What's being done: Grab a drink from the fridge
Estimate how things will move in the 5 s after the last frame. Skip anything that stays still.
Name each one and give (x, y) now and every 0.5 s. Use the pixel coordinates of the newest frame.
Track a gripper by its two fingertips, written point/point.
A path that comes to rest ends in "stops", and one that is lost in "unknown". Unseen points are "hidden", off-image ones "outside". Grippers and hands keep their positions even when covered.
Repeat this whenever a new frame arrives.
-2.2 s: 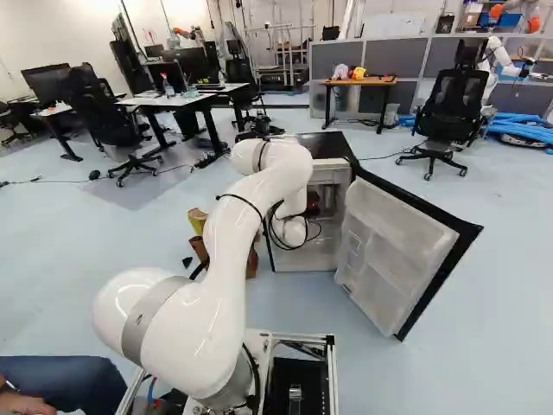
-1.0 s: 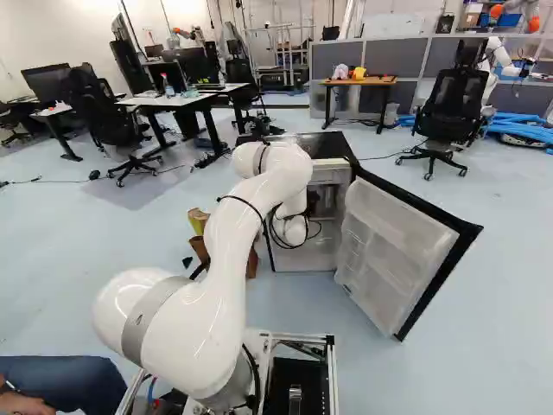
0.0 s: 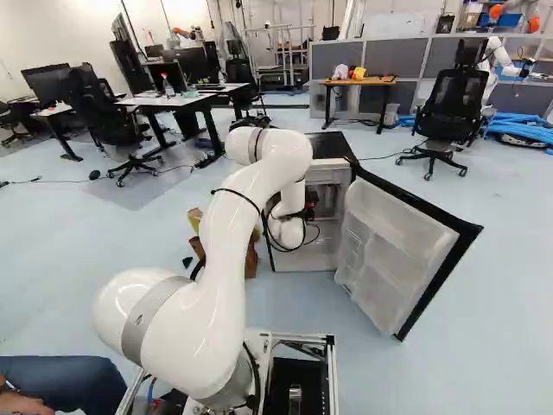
red soda can: (305, 204) (303, 205) (301, 206) (298, 208) (295, 208) (292, 206) (291, 204) (289, 202) (288, 201) (288, 197) (288, 191)
robot gripper: (299, 205)/(311, 206) (297, 206)/(309, 207) (294, 208)/(307, 208) (291, 209)/(304, 210) (288, 210)/(302, 211) (285, 209)/(300, 210) (283, 207)/(298, 208) (281, 205)/(297, 206) (280, 203)/(297, 204) (280, 200)/(296, 201) (280, 193)/(297, 194)

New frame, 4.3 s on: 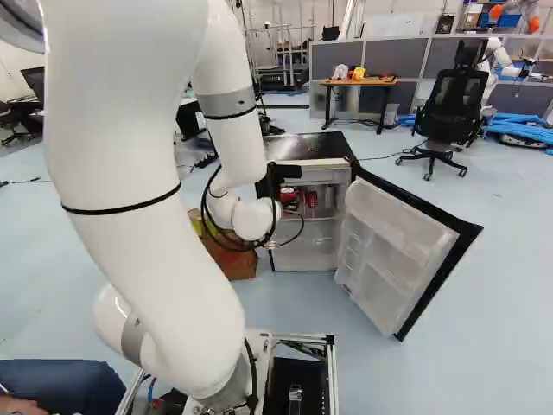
red soda can: (288, 200) (288, 193) (288, 187) (288, 181) (289, 168) (289, 154) (289, 148) (292, 146) (295, 144) (298, 143) (299, 142)
robot gripper: (280, 202)/(296, 203) (280, 196)/(297, 197) (279, 189)/(297, 190) (279, 182)/(297, 183) (280, 169)/(297, 170) (280, 156)/(298, 156) (281, 149)/(298, 150) (284, 146)/(300, 147) (287, 144)/(303, 145) (290, 142)/(305, 143) (292, 141)/(307, 142)

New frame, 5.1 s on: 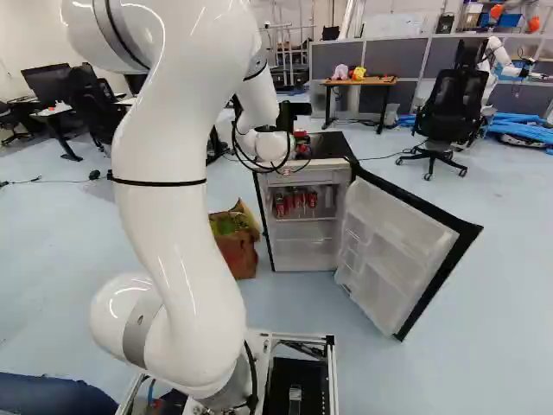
robot gripper: (292, 141)/(308, 142) (292, 140)/(308, 141) (293, 140)/(308, 141) (293, 140)/(308, 141) (290, 140)/(312, 141) (284, 141)/(316, 142) (283, 143)/(317, 144) (285, 146)/(321, 147) (296, 148)/(331, 152) (308, 151)/(344, 156) (321, 154)/(356, 162)

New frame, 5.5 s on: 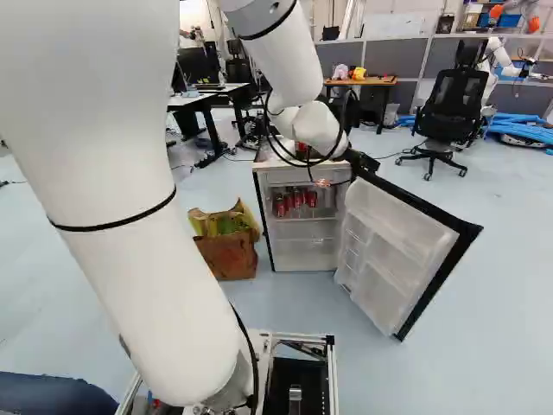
robot gripper: (334, 156)/(372, 169) (343, 159)/(384, 176) (355, 162)/(398, 182) (370, 164)/(414, 188) (387, 166)/(432, 191) (402, 168)/(447, 194) (412, 170)/(456, 196) (417, 171)/(460, 196) (416, 174)/(458, 198) (411, 180)/(451, 203) (407, 185)/(447, 208)

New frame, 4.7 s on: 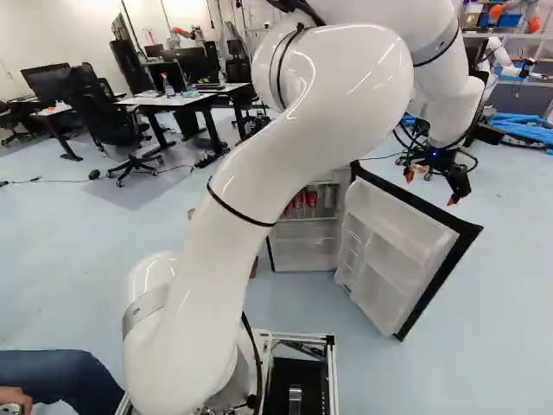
black fridge door with white lining: (399, 253) (399, 253) (399, 253) (399, 253) (395, 256) (384, 260) (368, 261) (352, 262) (336, 260) (326, 257) (320, 254)
robot gripper: (408, 182)/(448, 205) (406, 186)/(446, 210) (405, 190)/(444, 214) (403, 193)/(444, 218) (399, 196)/(440, 224) (393, 202)/(431, 232) (384, 208)/(420, 237) (373, 213)/(408, 243) (358, 218)/(393, 248) (344, 222)/(380, 252) (331, 223)/(369, 251)

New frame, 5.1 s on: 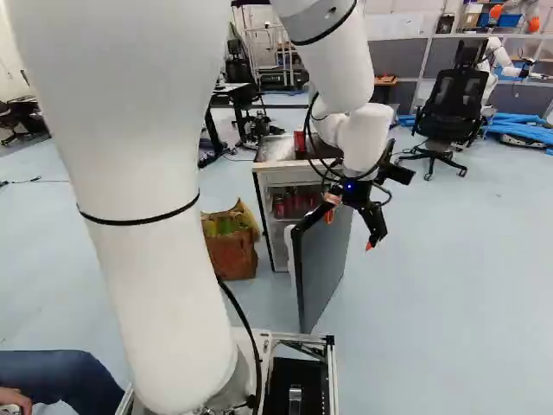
black fridge door with white lining: (319, 253) (314, 247) (309, 240) (307, 233) (306, 229) (306, 225) stops
robot gripper: (328, 223)/(366, 251) (317, 221)/(356, 243) (305, 219)/(345, 232) (294, 215)/(334, 223) (285, 211)/(325, 217) (276, 208)/(315, 210) (270, 203)/(308, 205) (269, 197)/(305, 199) (269, 192)/(305, 193) stops

